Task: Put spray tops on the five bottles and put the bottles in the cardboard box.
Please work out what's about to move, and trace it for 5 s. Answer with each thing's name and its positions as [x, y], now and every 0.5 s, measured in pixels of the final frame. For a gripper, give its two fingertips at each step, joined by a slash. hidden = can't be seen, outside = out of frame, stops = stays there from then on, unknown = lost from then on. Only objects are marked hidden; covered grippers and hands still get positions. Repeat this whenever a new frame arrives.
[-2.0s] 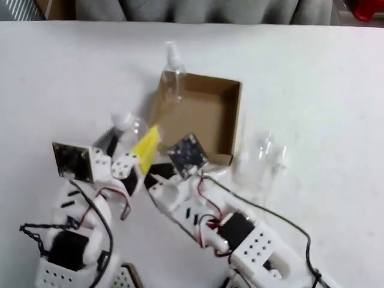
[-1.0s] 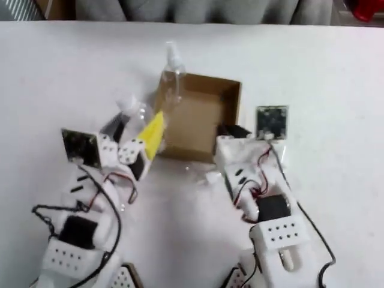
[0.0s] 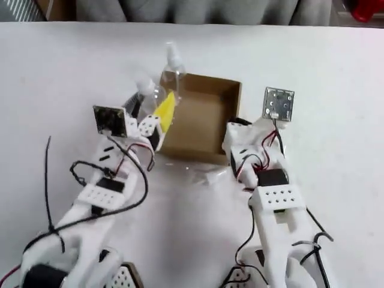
clear bottle with spray top: [156, 104] [160, 100] [162, 100] [164, 99] [166, 98] [167, 95] [168, 93] stops
left gripper: [145, 91]/[173, 91] [150, 88]/[176, 88] [153, 89]/[179, 89] [155, 89]/[181, 90] [157, 89]/[182, 90] [158, 87]/[184, 86] [158, 84]/[185, 84] [159, 84]/[185, 84] [158, 83]/[186, 84] [157, 83]/[187, 83] [158, 83]/[189, 86]

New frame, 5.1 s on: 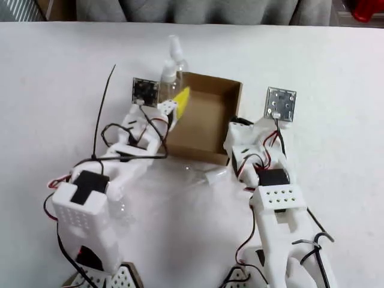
left gripper: [158, 83]/[189, 86] [160, 83]/[201, 96] [159, 84]/[201, 96] [158, 85]/[201, 97] [151, 90]/[197, 102] [138, 108]/[184, 122] [116, 138]/[166, 149] [75, 154]/[117, 160] [69, 172]/[105, 180] [96, 178]/[122, 204] [107, 181]/[124, 215]

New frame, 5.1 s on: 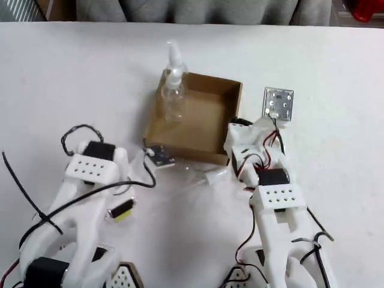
clear plastic bottle: [113, 200] [113, 200] hidden hidden hidden hidden hidden hidden hidden [124, 188] [121, 184]
clear plastic bottle: [163, 170] [163, 170] [167, 167] [168, 162] stops
left gripper: [108, 182]/[124, 217] [111, 183]/[127, 214] [124, 179]/[140, 212] [130, 171]/[130, 206] [123, 168]/[124, 203] [120, 162]/[122, 193] [123, 165]/[127, 200] [123, 167]/[131, 204] [122, 168]/[134, 204] [121, 169]/[137, 204] [115, 170]/[133, 199]
right gripper: [231, 120]/[236, 117] [231, 120]/[236, 117] [231, 120]/[236, 117] [231, 120]/[236, 117] [231, 120]/[236, 117] [231, 120]/[236, 117] [231, 120]/[236, 117] [231, 120]/[236, 117] [231, 121]/[236, 118] [231, 121]/[236, 118] [231, 137]/[237, 135]

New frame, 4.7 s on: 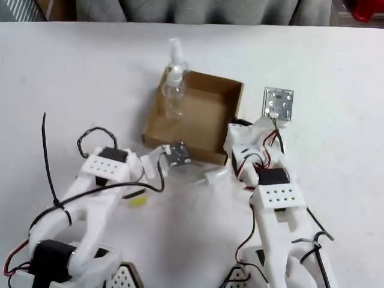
clear plastic bottle: [124, 188] [119, 182] [116, 178] [116, 178] [116, 178] [116, 178] [116, 178] [116, 178] [115, 175] [107, 165] [100, 140]
white spray top with tube: [208, 178] [208, 178] [208, 178] [208, 178] [208, 178] [210, 180] [215, 185] [220, 192] [235, 192] hidden [302, 77]
left gripper: [121, 169]/[139, 204] [111, 170]/[130, 196] [106, 170]/[124, 191] [106, 170]/[124, 191] [106, 170]/[124, 191] [106, 170]/[124, 191] [106, 170]/[124, 191] [106, 170]/[124, 191] [104, 169]/[123, 189] [97, 153]/[123, 168] [89, 125]/[122, 136]
right gripper: [231, 121]/[236, 118] [230, 148]/[238, 146] [225, 171]/[238, 168] [216, 181]/[237, 177] [212, 178]/[235, 173] [210, 179]/[233, 173] [212, 183]/[231, 178] [216, 188]/[231, 183] [230, 184]/[245, 181] [250, 145]/[269, 142] [287, 76]/[307, 74]

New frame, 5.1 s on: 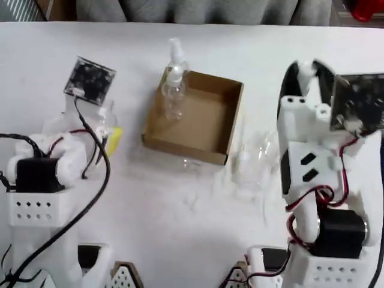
clear plastic bottle: [100, 133] [108, 119] [119, 127] [124, 125] [123, 125] [136, 128] [137, 129] stops
white spray top with tube: [302, 77] [292, 28] [209, 46] [202, 48] [174, 59] [167, 59] [165, 65] [161, 70] [156, 77] [160, 78] [165, 74]
left gripper: [87, 119]/[122, 129] [95, 109]/[131, 112] [106, 119]/[141, 124] [113, 112]/[147, 119] [110, 112]/[147, 119] [123, 115]/[157, 124] [123, 116]/[157, 125] stops
right gripper: [296, 61]/[316, 60] [282, 13]/[317, 0] [204, 28]/[226, 16] [196, 31]/[217, 19] [164, 44]/[183, 31] [157, 41]/[175, 29] [155, 45]/[172, 34] [150, 52]/[166, 40] [143, 60]/[159, 48] [146, 63]/[162, 50] [151, 56]/[167, 45]

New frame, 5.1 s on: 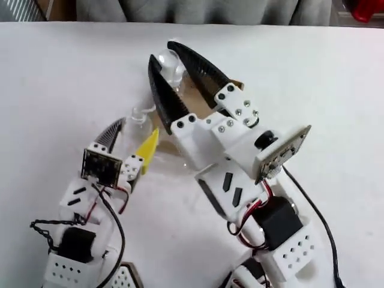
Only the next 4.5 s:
clear plastic bottle: [138, 131] [137, 131] [136, 130] [135, 131] [135, 131] [134, 131] [134, 131] [133, 131] [131, 130] [130, 130]
white spray top with tube: [166, 73] [160, 71] [153, 70] [148, 76] [141, 88] [141, 92] [142, 99] [140, 101] [136, 103] [134, 104]
left gripper: [125, 118]/[158, 127] [124, 118]/[158, 126] [123, 117]/[156, 127] [122, 117]/[156, 127] [122, 118]/[155, 128] [122, 118]/[155, 128] [122, 117]/[155, 128] [121, 117]/[154, 127] [118, 117]/[152, 126] [116, 116]/[151, 125]
right gripper: [152, 54]/[168, 43] [146, 53]/[162, 42] [140, 52]/[155, 42] [133, 61]/[147, 51] [124, 76]/[137, 67] [124, 79]/[141, 68] [128, 80]/[148, 67] [135, 73]/[147, 66] [140, 68]/[148, 64] [143, 65]/[149, 64]

